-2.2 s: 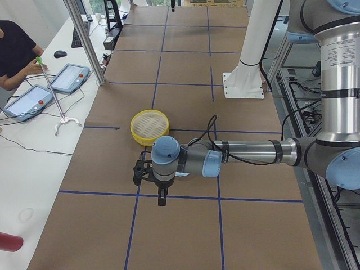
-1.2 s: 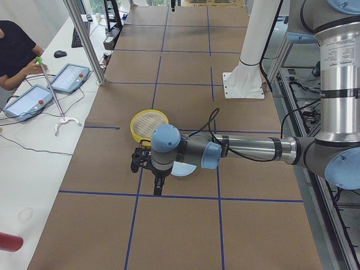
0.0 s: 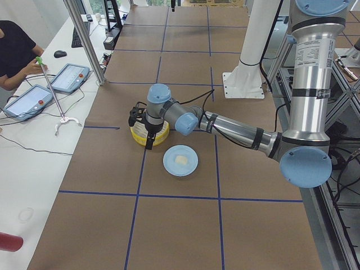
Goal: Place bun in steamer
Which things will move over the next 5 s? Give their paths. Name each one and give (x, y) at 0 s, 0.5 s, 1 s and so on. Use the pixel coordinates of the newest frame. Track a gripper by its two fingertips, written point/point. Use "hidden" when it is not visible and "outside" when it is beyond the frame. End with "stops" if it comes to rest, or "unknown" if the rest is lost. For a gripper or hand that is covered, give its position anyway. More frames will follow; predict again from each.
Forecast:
robot's left gripper: (154, 148)/(157, 133) (167, 157)/(168, 142) (174, 168)/(175, 153) (175, 167)/(177, 153) (176, 167)/(178, 153) (179, 166)/(181, 153) (180, 167)/(182, 153) (181, 166)/(182, 155) (181, 164)/(182, 158) (182, 163)/(182, 159) (182, 161)/(183, 157)

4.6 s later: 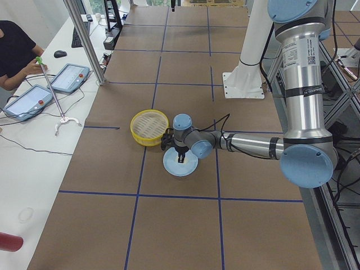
pale cream bun: (182, 160) (183, 157) (183, 145) (170, 131) (155, 116) (150, 114) (149, 118) (150, 121) (150, 124) stops
robot's left gripper: (182, 162)/(182, 159) (183, 160)/(183, 156) (184, 148)/(184, 144) (170, 134)/(170, 132) (153, 116)/(154, 113) (150, 115)/(151, 113) (149, 124)/(150, 121) (150, 127)/(151, 124) (149, 129)/(151, 121) (147, 126)/(151, 115) (147, 116)/(152, 104)

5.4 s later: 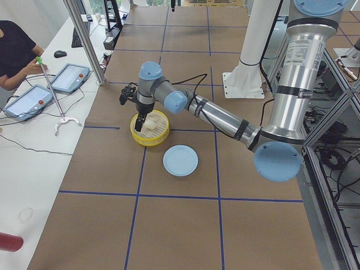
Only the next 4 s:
robot's left gripper: (139, 130)/(145, 116) (133, 183)/(140, 165) (144, 211)/(150, 190) (151, 206)/(155, 184) (153, 202)/(156, 181) stops

